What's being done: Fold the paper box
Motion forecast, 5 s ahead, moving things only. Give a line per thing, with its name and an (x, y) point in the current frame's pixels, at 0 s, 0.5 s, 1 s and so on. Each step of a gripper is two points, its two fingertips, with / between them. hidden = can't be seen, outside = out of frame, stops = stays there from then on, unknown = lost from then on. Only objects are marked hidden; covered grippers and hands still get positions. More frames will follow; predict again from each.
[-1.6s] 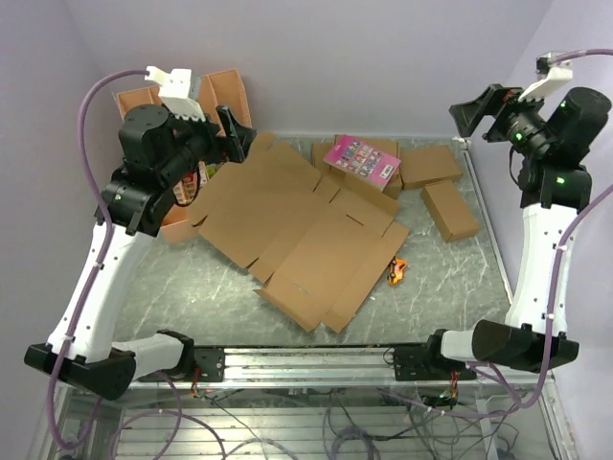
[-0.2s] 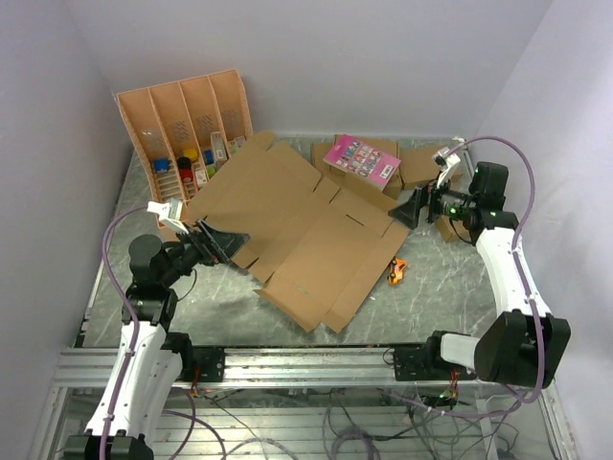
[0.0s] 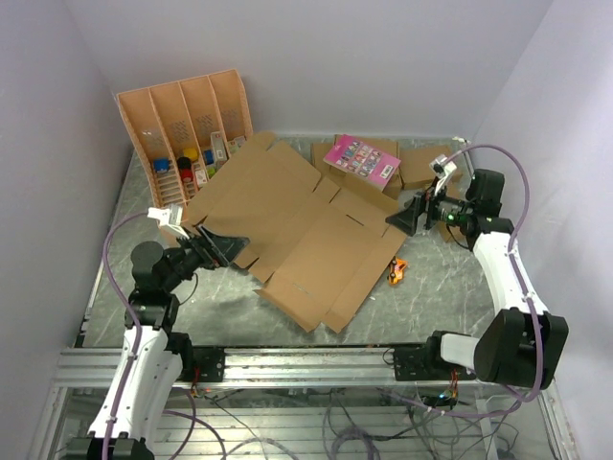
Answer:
unfolded brown cardboard box: (297, 228) (297, 228) (297, 228) (297, 228) (297, 228) (298, 228) (297, 217) (298, 205) (306, 202) (315, 205) (321, 204)
robot's left gripper: (230, 240)/(246, 238) (234, 246)/(248, 241) (232, 247)/(246, 239) (214, 250)/(231, 238) (217, 250)/(231, 239) (235, 234)/(235, 234) (236, 215)/(236, 215) (242, 209)/(242, 209) (247, 195)/(247, 195) (254, 199)/(254, 199) (256, 199)/(257, 202)
robot's right gripper: (386, 218)/(404, 204) (385, 225)/(401, 213) (385, 226)/(401, 215) (385, 226)/(402, 216) (385, 226)/(402, 216) (385, 226)/(402, 216) (385, 228)/(402, 215) (385, 168)/(397, 140) (372, 147)/(381, 118) (366, 160)/(369, 134) (362, 154)/(362, 152)

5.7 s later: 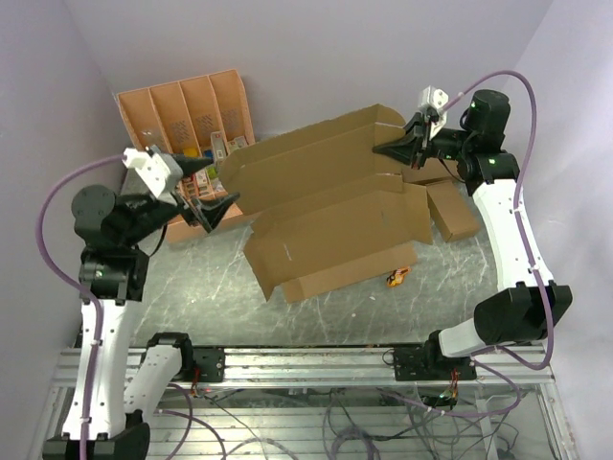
unfolded brown cardboard box: (326, 200) (326, 200) (325, 200) (325, 200) (328, 200) (330, 200) (332, 194) (334, 185) (335, 184) (342, 188) (346, 190)
robot's left gripper: (211, 161)/(237, 191) (222, 153)/(242, 180) (248, 154)/(259, 176) (259, 168)/(259, 168) (256, 177)/(256, 177) (251, 183)/(251, 183) (252, 184)/(252, 184) (254, 183)/(254, 183) (253, 187)/(253, 187) (255, 189)/(255, 189) (256, 192)/(256, 192)
robot's right gripper: (373, 148)/(374, 146) (373, 149)/(374, 147) (372, 150)/(372, 148) (372, 149)/(372, 148) (372, 166)/(380, 138) (415, 174)/(430, 150) (411, 182)/(426, 159) (413, 183)/(429, 160) (417, 178)/(433, 157) (430, 135)/(441, 123) (411, 134)/(412, 130)

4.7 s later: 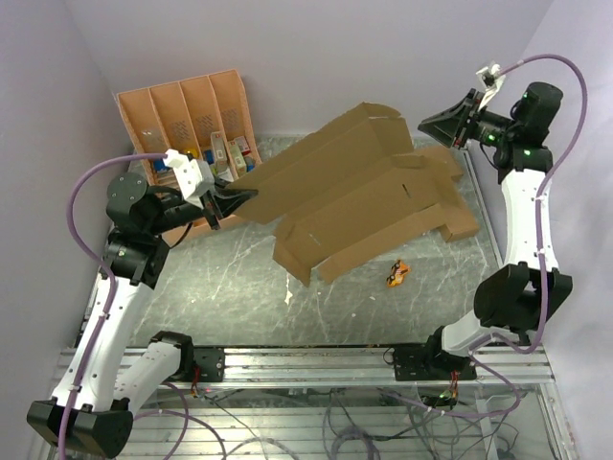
unfolded brown cardboard box: (347, 190) (346, 190) (346, 188) (348, 191) (351, 192) (352, 193) (348, 193) (342, 193) (337, 193) (332, 189) (332, 191)
robot's right gripper: (419, 126)/(422, 122) (401, 137)/(402, 130) (463, 148)/(471, 142) (428, 140)/(430, 137) (407, 164)/(409, 158) (406, 175)/(408, 166) (399, 174)/(401, 162) (396, 175)/(398, 163) (392, 180)/(393, 164) (380, 180)/(381, 169) (380, 177)/(383, 160)

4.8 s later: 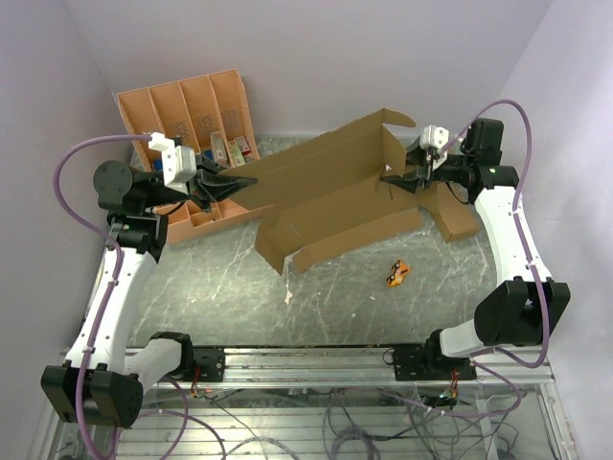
unfolded brown cardboard box: (331, 188) (333, 195) (334, 202) (333, 204) (331, 205) (329, 205) (325, 203) (321, 202) (319, 201) (318, 203) (316, 208)
robot's right gripper: (380, 178)/(382, 162) (384, 174)/(388, 154) (399, 179)/(404, 149) (390, 196)/(392, 168) (395, 203)/(396, 174) (383, 202)/(383, 182) (378, 204)/(377, 187) (369, 208)/(367, 194) (365, 205)/(364, 201) (364, 204)/(363, 202) (390, 212)/(393, 181)

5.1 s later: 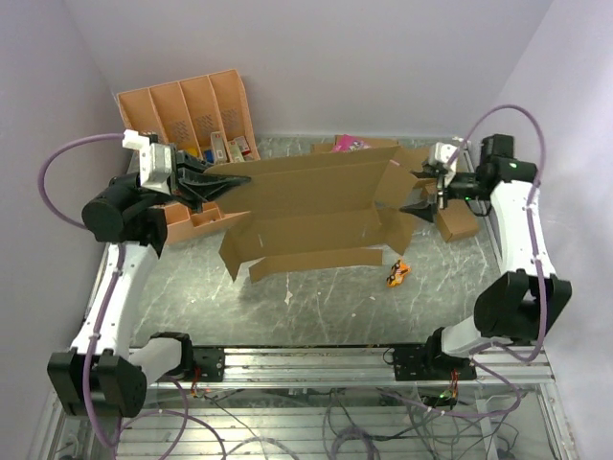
unfolded brown cardboard box: (315, 209) (304, 193) (305, 193) (318, 194) (325, 196) (327, 195) (325, 187) (322, 177) (322, 165) (326, 150) (329, 135)
robot's left gripper: (249, 177)/(249, 177) (245, 165)/(245, 165) (243, 167)/(243, 167) (240, 164)/(241, 167) (243, 174)/(247, 181) (237, 164)/(243, 170) (235, 153)/(242, 162) (241, 157)/(241, 157) (236, 160)/(236, 160) (223, 158)/(223, 158) (223, 154)/(223, 154)
robot's right gripper: (398, 209)/(403, 177) (398, 220)/(411, 192) (387, 197)/(396, 188) (401, 186)/(402, 185) (410, 181)/(411, 180) (410, 173)/(411, 172) (409, 174)/(410, 173) (411, 163)/(412, 162) (408, 164)/(416, 153) (454, 164)/(472, 156) (462, 140)/(469, 140)

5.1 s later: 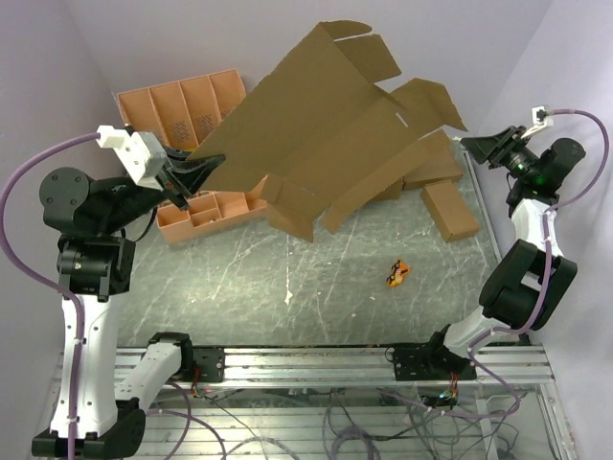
robot's left gripper: (223, 154)/(223, 154) (224, 152)/(224, 152) (224, 152)/(224, 152) (224, 151)/(224, 151) (224, 147)/(224, 147) (223, 146)/(223, 146) (223, 146)/(223, 146) (222, 146)/(222, 146) (222, 143)/(222, 143) (221, 140)/(221, 140) (220, 137)/(220, 137)
robot's right gripper: (462, 139)/(469, 139) (448, 142)/(453, 138) (445, 150)/(450, 145) (443, 153)/(444, 151) (442, 154)/(444, 151) (438, 163)/(441, 160) (441, 164)/(445, 160) (439, 168)/(444, 163) (436, 174)/(442, 167) (426, 180)/(431, 173) (414, 183)/(418, 176)

